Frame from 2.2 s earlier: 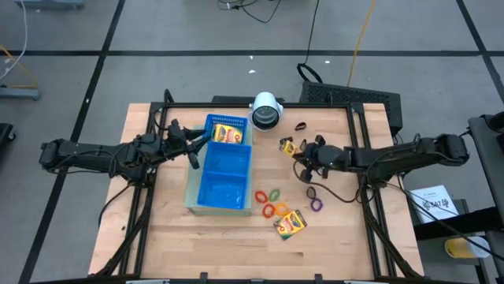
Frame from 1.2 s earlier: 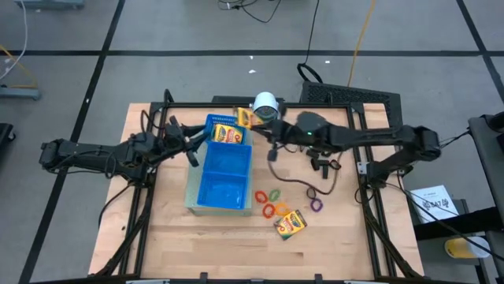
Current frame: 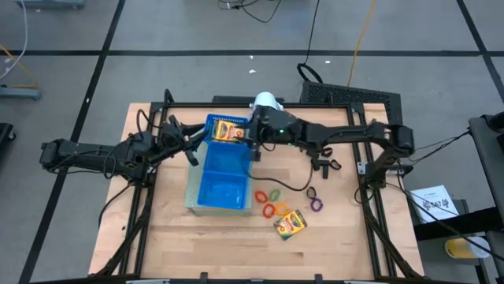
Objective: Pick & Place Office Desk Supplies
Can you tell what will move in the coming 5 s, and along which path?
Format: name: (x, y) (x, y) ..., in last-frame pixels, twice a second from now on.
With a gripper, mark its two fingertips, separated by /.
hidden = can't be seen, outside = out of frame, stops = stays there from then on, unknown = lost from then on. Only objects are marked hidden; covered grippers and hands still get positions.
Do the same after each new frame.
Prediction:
yellow crayon box: (290, 224) (290, 224) (290, 224) (290, 224) (289, 225) (288, 226) (287, 222) (288, 208) (290, 188) (290, 191) (291, 193)
orange hair tie: (281, 209) (281, 209) (281, 209) (281, 209) (281, 209) (281, 209) (281, 207) (281, 200) (284, 188) stops
robot's left gripper: (206, 125)/(210, 130) (207, 125)/(210, 131) (207, 126)/(210, 131) (209, 129)/(211, 134) (209, 129)/(211, 134) (214, 132)/(217, 137) (214, 131)/(217, 137) (214, 131)/(217, 136) (219, 131)/(222, 139) (257, 149)/(257, 169) (285, 169)/(282, 188)
robot's right gripper: (235, 137)/(236, 129) (282, 184)/(281, 175) (297, 221)/(295, 214) (303, 214)/(304, 210) (300, 218)/(301, 214) (304, 217)/(305, 212) (305, 210)/(305, 209) (294, 197)/(294, 197) (297, 187)/(297, 187) (304, 183)/(304, 183) (296, 190)/(296, 190)

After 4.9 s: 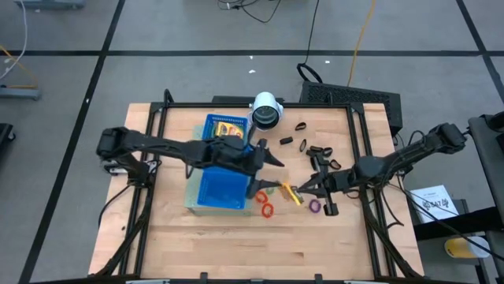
yellow crayon box: (291, 193) (289, 193) (288, 188) (282, 181) (280, 167) (283, 162) (288, 160) (290, 161) (290, 161) (289, 161) (283, 165)
robot's left gripper: (284, 167)/(281, 185) (284, 180)/(278, 196) (280, 190)/(279, 193) (271, 184)/(270, 186) (272, 168)/(272, 170) (275, 165)/(274, 167) (282, 164)/(281, 166) (283, 165)/(283, 167) (283, 164)/(283, 166) (282, 165)/(281, 170) (279, 161)/(277, 174)
robot's right gripper: (297, 190)/(297, 190) (295, 190)/(295, 190) (295, 181)/(295, 181) (297, 162)/(299, 150) (291, 161)/(296, 145) (294, 164)/(298, 149) (288, 174)/(290, 158) (282, 170)/(283, 166) (284, 169)/(285, 164) (285, 161)/(285, 160) (282, 168)/(282, 167)

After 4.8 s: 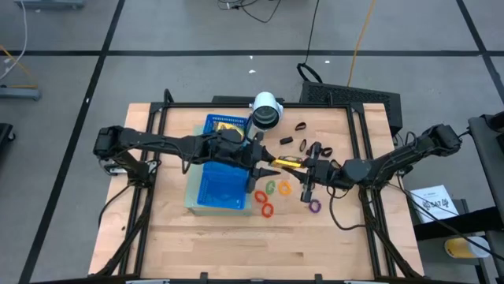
yellow crayon box: (287, 163) (280, 168) (277, 169) (275, 170) (275, 169) (256, 136) (235, 120) (230, 121) (229, 123) (227, 124) (222, 123)
robot's left gripper: (280, 167)/(279, 177) (276, 159)/(275, 173) (280, 163)/(279, 176) (278, 166)/(276, 178) (277, 170)/(276, 171) (257, 132)/(258, 133) (228, 113)/(229, 113) (226, 119)/(227, 119) (225, 119)/(227, 120) (220, 116)/(229, 121) (217, 115)/(228, 121)
robot's right gripper: (283, 163)/(284, 162) (280, 176)/(280, 174) (278, 176)/(278, 174) (278, 180)/(278, 179) (278, 180)/(278, 178) (287, 180)/(286, 172) stops

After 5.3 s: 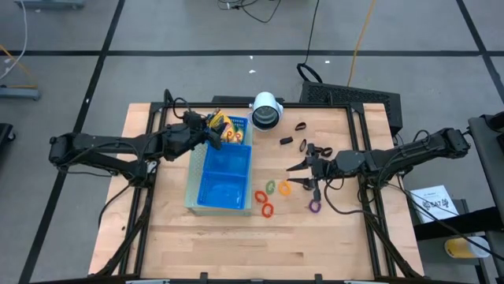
robot's left gripper: (216, 117)/(227, 123) (217, 111)/(227, 117) (214, 117)/(225, 123) (216, 121)/(227, 126) (222, 120)/(234, 126) (212, 115)/(224, 121) (227, 111)/(233, 117) (224, 120)/(225, 121) (196, 140)/(196, 141) (194, 142)/(194, 142) (198, 140)/(199, 142)
robot's right gripper: (288, 179)/(287, 172) (288, 179)/(287, 171) (287, 177)/(286, 170) (283, 171)/(283, 164) (282, 167)/(282, 160) (282, 168)/(282, 160) (282, 168)/(282, 160) (292, 170)/(292, 163) (298, 152)/(301, 146) (301, 132)/(304, 128) (299, 132)/(301, 128)

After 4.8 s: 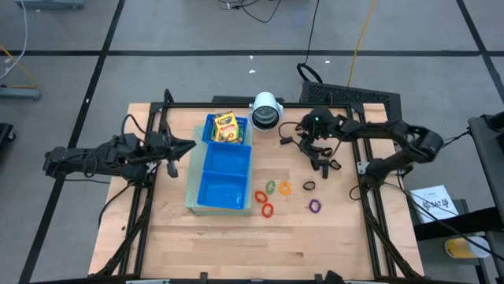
black band loop: (301, 126) (301, 126) (301, 126) (301, 126) (302, 126) (302, 127) (287, 139) (273, 156) (269, 159) (259, 158) (253, 159)
robot's left gripper: (197, 142)/(198, 144) (198, 137)/(199, 139) (198, 133)/(199, 135) (205, 133)/(205, 135) (208, 134)/(208, 136) (208, 133)/(208, 135) (213, 129)/(215, 135) (247, 141)/(248, 160) (265, 150)/(266, 168) (264, 149)/(265, 162) (260, 159)/(260, 159)
robot's right gripper: (297, 134)/(300, 129) (299, 135)/(301, 131) (299, 138)/(299, 137) (296, 127)/(296, 127) (297, 133)/(300, 127) (300, 135)/(300, 134) (282, 139)/(282, 139) (273, 161)/(273, 161) (272, 161)/(272, 161) (261, 161)/(261, 161) (262, 163)/(262, 161)

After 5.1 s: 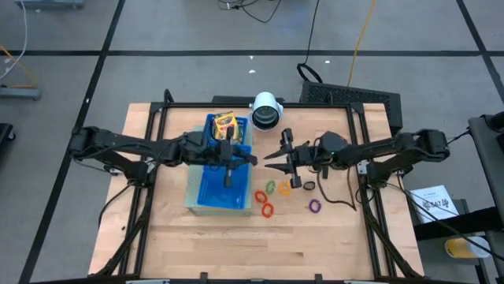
black band loop: (252, 159) (237, 158) (234, 157) (235, 156) (235, 156) (235, 156) (235, 156) (235, 156) (235, 156) hidden hidden
black band loop: (286, 140) (286, 140) (286, 140) (286, 140) (286, 140) (286, 140) (286, 140) (283, 141) (277, 151) (270, 157) (265, 155)
robot's left gripper: (257, 158)/(257, 158) (229, 158)/(229, 159) (229, 150)/(231, 159) (221, 140)/(224, 157) (212, 137)/(215, 151) (214, 137)/(217, 151) (218, 139)/(221, 153) (223, 138)/(227, 152) (228, 136)/(231, 150) (257, 146)/(258, 161) (268, 147)/(270, 163)
robot's right gripper: (265, 164)/(264, 159) (282, 170)/(279, 159) (282, 171)/(279, 160) (288, 165)/(287, 155) (291, 151)/(294, 142) (286, 142)/(289, 135) (287, 143)/(288, 140) (283, 142)/(283, 142) (278, 150)/(278, 150) (267, 154)/(267, 154) (265, 153)/(265, 153)

